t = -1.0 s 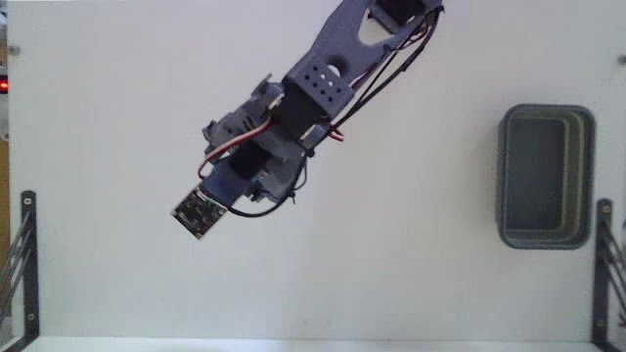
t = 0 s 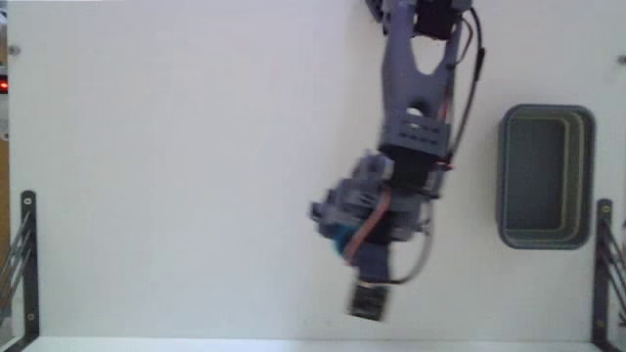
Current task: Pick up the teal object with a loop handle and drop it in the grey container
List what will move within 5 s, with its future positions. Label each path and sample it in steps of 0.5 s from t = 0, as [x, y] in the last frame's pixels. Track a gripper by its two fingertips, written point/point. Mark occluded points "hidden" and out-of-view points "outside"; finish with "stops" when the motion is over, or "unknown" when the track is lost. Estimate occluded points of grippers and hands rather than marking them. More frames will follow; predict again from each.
teal cup with loop handle: [354, 233] [435, 224] [516, 216] [552, 200] [558, 197] [553, 193] stops
gripper: [366, 248]/[376, 203] [456, 252]/[449, 206] [536, 226]/[514, 183] [579, 203]/[548, 164] [584, 199]/[552, 161] [588, 196]/[526, 123] [589, 196]/[526, 123] [589, 196]/[526, 123] [583, 195]/[522, 121] [546, 196]/[496, 117] [504, 187]/[468, 104]

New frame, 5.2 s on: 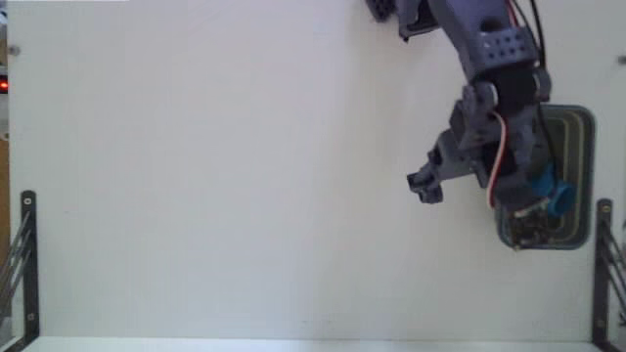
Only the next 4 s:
gripper: [489, 184]/[459, 100] [452, 167]/[437, 84] [431, 155]/[425, 73] stops

